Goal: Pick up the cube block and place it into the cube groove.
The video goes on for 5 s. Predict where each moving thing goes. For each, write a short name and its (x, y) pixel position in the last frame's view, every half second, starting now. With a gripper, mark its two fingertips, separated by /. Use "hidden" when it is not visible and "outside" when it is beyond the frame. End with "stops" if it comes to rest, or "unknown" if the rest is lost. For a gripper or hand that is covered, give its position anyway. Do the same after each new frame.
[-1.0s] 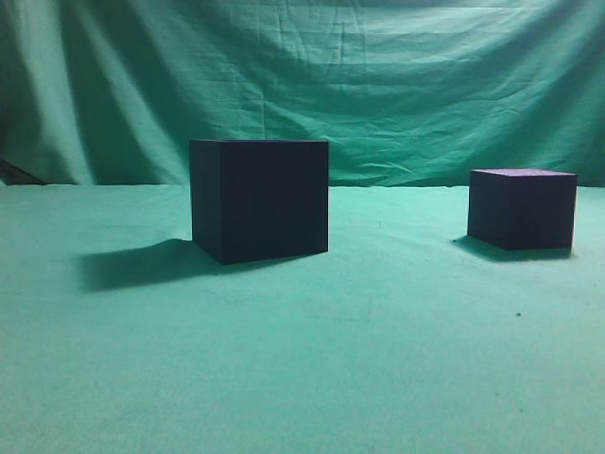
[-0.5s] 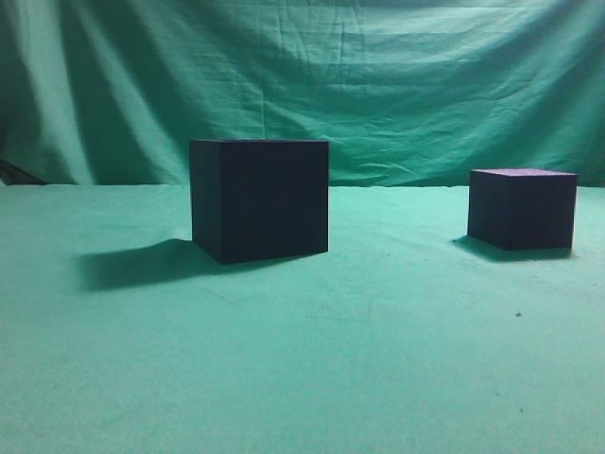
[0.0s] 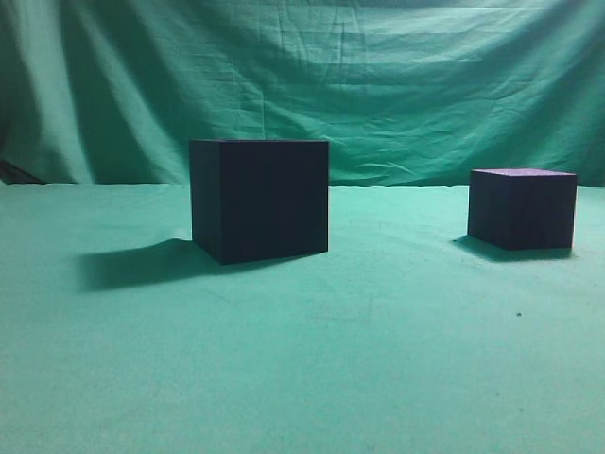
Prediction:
small dark purple cube: (522, 208) (522, 208) (522, 208) (521, 205) (521, 199) (520, 194) (383, 38) (272, 60) (259, 81) (250, 101) hidden
black robot gripper: outside outside outside outside outside (497, 204)/(562, 192) (355, 48)/(424, 39) (236, 68)/(317, 67) (224, 87)/(303, 87) (216, 106)/(293, 105) (217, 122)/(315, 115)

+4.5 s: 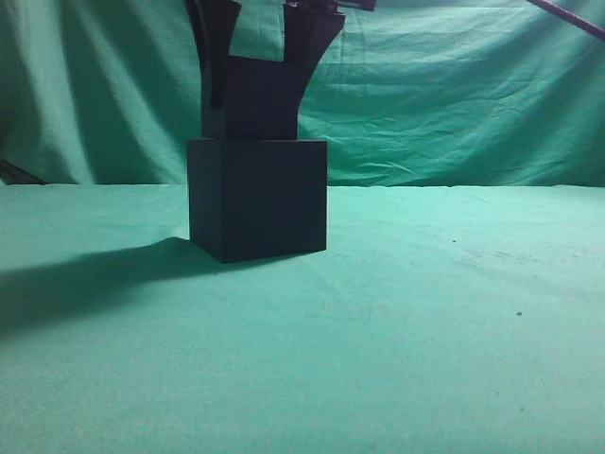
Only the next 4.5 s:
large dark box with cube groove: (257, 199) (267, 200) (274, 201) stops
black robot gripper: (216, 107)/(292, 106) (217, 122)/(316, 116) (227, 96)/(322, 89) (251, 7)/(293, 8) outside outside outside outside outside outside

